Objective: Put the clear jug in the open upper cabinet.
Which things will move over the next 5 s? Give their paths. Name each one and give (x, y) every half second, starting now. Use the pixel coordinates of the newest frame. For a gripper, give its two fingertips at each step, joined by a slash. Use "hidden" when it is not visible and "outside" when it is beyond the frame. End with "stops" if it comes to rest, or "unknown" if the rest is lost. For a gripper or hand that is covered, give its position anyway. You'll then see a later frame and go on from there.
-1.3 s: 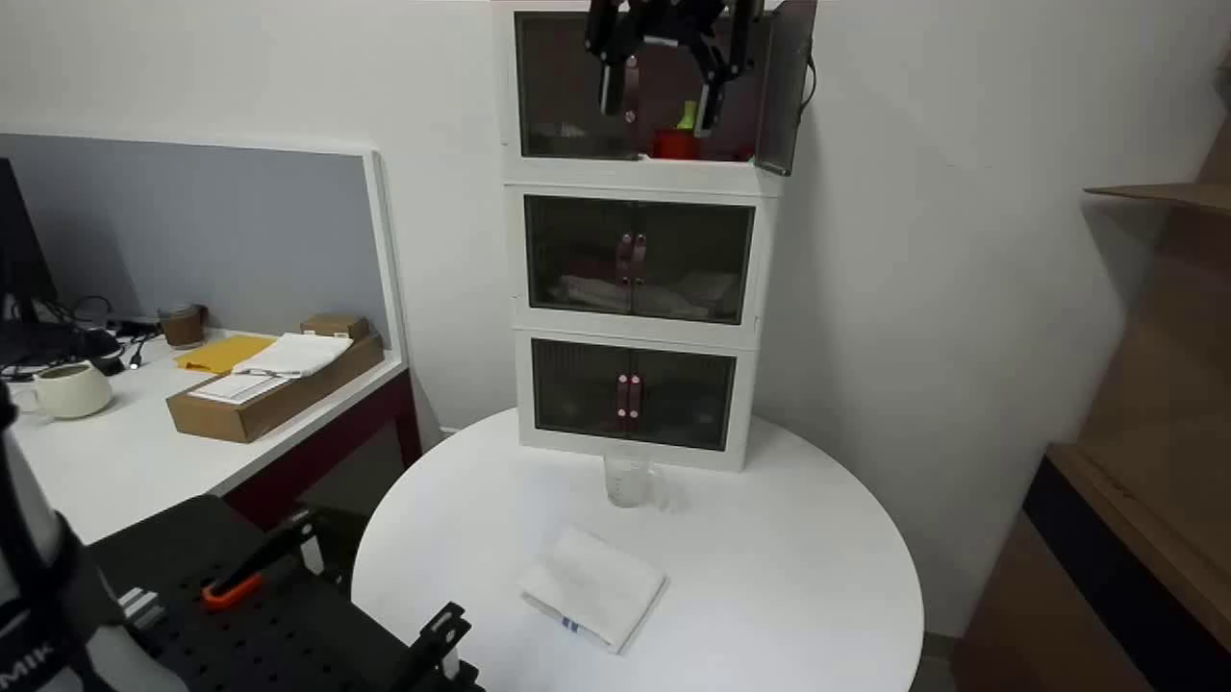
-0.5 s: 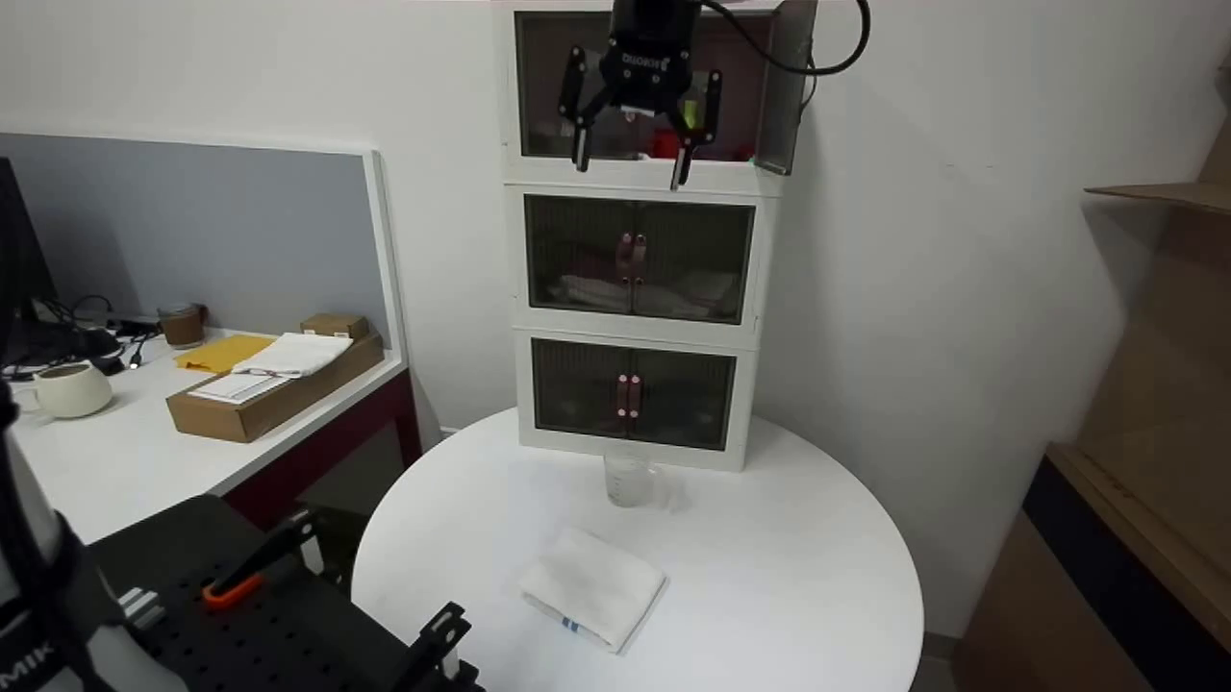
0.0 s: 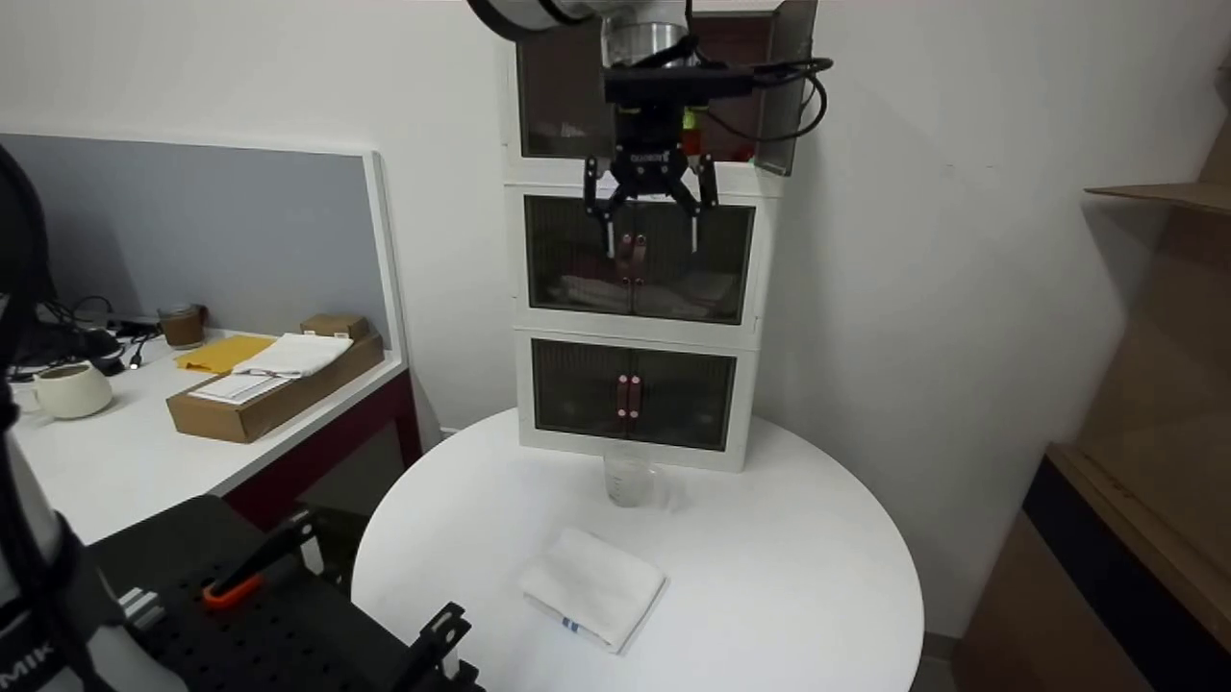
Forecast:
gripper: (692, 250)/(619, 257) (670, 278)/(606, 282) (673, 285)/(608, 289) (645, 297)/(590, 307) (662, 343)/(623, 363) (668, 373)/(640, 404) (671, 408)/(648, 441) (674, 431)/(651, 464) (659, 448)/(636, 481) (660, 459)/(637, 492) (652, 468)/(633, 495)

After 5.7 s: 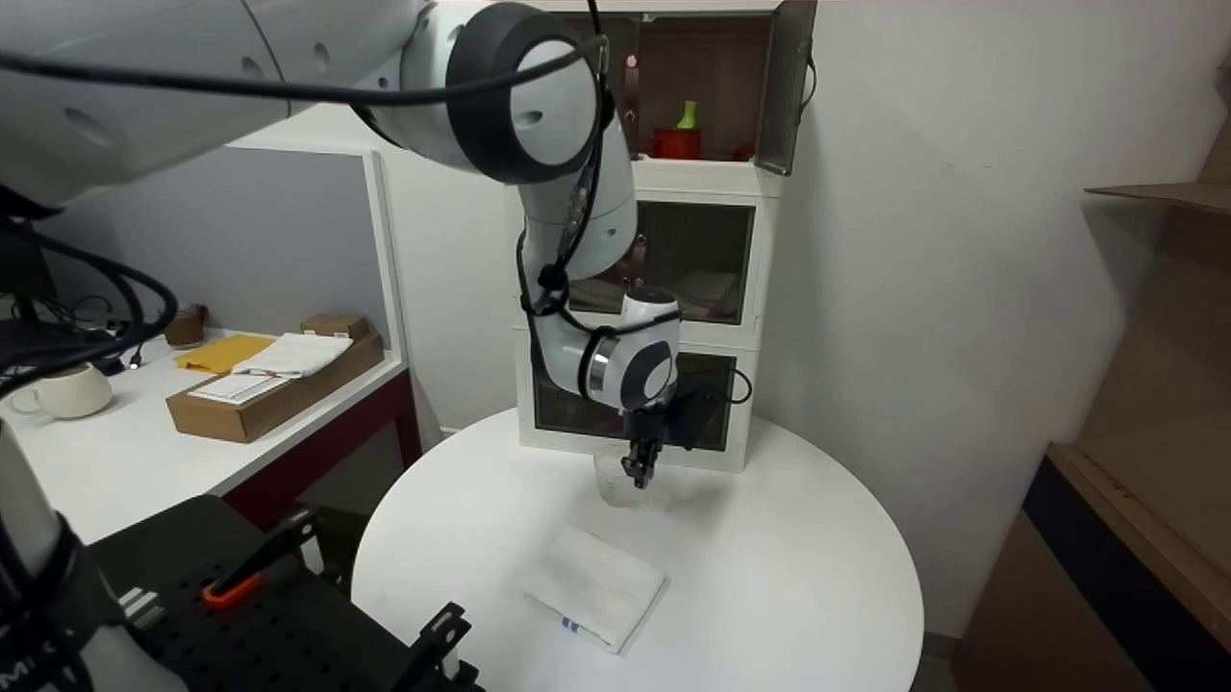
clear plastic jug: (623, 479) (631, 425) (641, 343) (636, 278) (650, 213) (689, 154) (713, 113) (710, 125) (709, 133) (720, 122) (727, 123)
gripper: (649, 477)/(643, 486) (651, 432)/(644, 440) (674, 341)/(663, 348) (647, 292)/(634, 295) (680, 210)/(665, 215) (714, 154)/(699, 163) (733, 110)/(717, 122) (721, 138)/(707, 149) (723, 137)/(709, 147) (733, 118)/(719, 129) (741, 125)/(728, 135)

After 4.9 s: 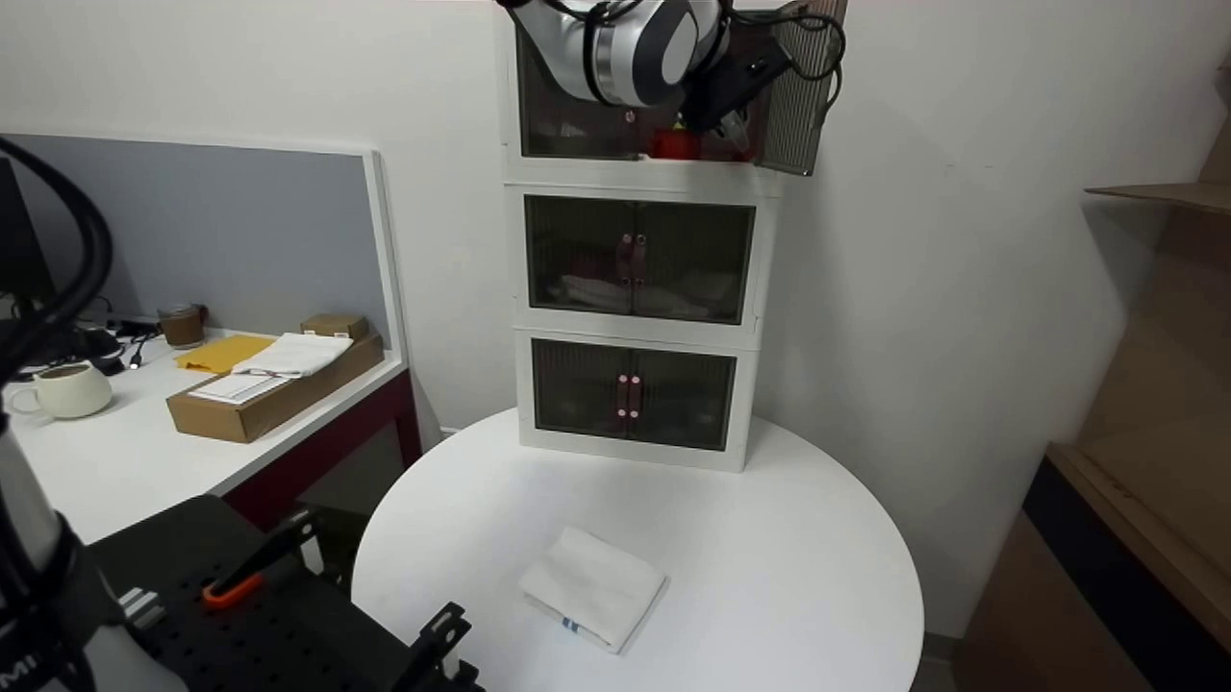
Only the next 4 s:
gripper: (741, 123)/(727, 133) (743, 138)/(727, 149) (744, 132)/(704, 154) (744, 89)/(695, 117) (738, 35)/(686, 67) (739, 32)/(680, 62) (707, 86)/(644, 98) (723, 86)/(657, 103) (703, 30)/(627, 51)

